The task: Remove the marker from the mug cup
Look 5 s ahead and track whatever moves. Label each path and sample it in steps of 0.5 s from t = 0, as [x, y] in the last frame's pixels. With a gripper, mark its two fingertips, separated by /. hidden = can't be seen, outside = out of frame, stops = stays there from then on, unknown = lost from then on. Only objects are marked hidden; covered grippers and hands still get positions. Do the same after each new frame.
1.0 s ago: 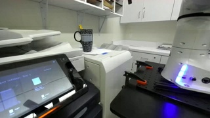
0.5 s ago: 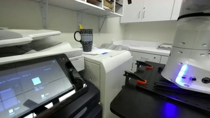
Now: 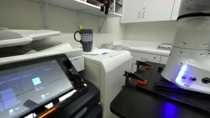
gripper: [106, 14]/[103, 11] [93, 25]/[90, 25] [89, 26]/[87, 26] [89, 29]/[87, 29] [88, 31]/[86, 31] [86, 33]/[85, 33] [86, 34]/[85, 34] [86, 34]/[85, 35] [85, 34]/[85, 34] [86, 32]/[85, 32] [86, 33]/[84, 33]

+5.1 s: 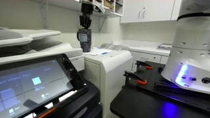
yellow marker: [83, 33] [83, 33] [82, 33] [82, 32] [83, 30] [84, 24] [90, 17] [102, 22] [111, 34] [105, 41] [100, 47]
gripper: [86, 33]/[84, 33] [84, 34]/[82, 34] [84, 35]/[82, 35] [84, 34]/[82, 34] [83, 27]/[81, 27] [83, 16]/[81, 16] [87, 5]/[85, 5] [102, 15]/[100, 15] [112, 33]/[110, 32] [109, 40]/[106, 40] [104, 41]/[99, 40]

